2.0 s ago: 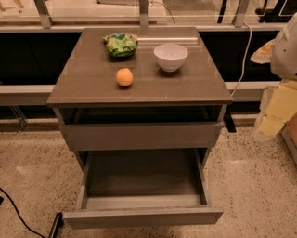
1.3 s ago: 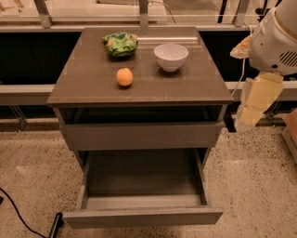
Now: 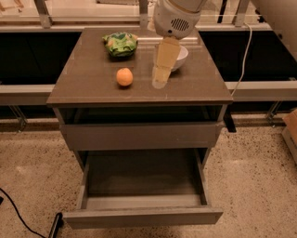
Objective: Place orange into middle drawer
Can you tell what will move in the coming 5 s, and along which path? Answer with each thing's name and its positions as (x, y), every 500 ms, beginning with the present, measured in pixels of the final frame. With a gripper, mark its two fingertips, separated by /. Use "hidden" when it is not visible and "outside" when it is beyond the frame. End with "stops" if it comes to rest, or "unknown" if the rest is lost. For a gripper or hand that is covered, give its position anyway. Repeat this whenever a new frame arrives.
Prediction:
orange: (124, 77) (124, 77) (124, 77) (124, 77) (124, 77) (124, 77) (124, 76) (129, 70) (134, 73) (138, 79) (139, 86)
robot gripper: (158, 86)/(148, 27) (150, 90)/(146, 36) (138, 87)/(142, 38) (124, 83)/(137, 37) (116, 83)/(131, 45) (112, 87)/(125, 57) (111, 84)/(118, 68) (116, 77)/(121, 65) (121, 80)/(124, 68) (124, 87)/(127, 74) (125, 93)/(129, 80)

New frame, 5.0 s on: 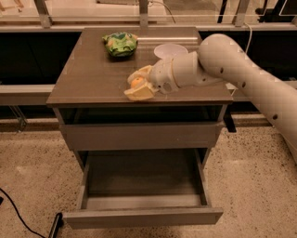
orange: (139, 86) (140, 112) (138, 142) (138, 157) (141, 158) (150, 168) (153, 172) (152, 173) (153, 175) (151, 176) (150, 178)
robot gripper: (125, 93)/(129, 80) (126, 118)/(130, 106) (124, 148)/(128, 136) (125, 164)/(128, 152) (128, 165)/(131, 152) (139, 173)/(142, 161) (142, 177)/(146, 165) (143, 177)/(145, 168) (143, 179)/(145, 170) (142, 181)/(143, 172) (142, 184)/(142, 174)

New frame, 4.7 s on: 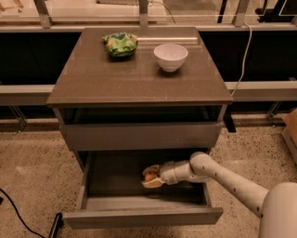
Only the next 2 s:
orange: (151, 178) (150, 178) (149, 178) (149, 180) (152, 186)
robot gripper: (142, 183)/(143, 173) (141, 184)/(142, 174) (140, 184)/(141, 174) (140, 188)/(142, 170) (143, 199)/(146, 161)

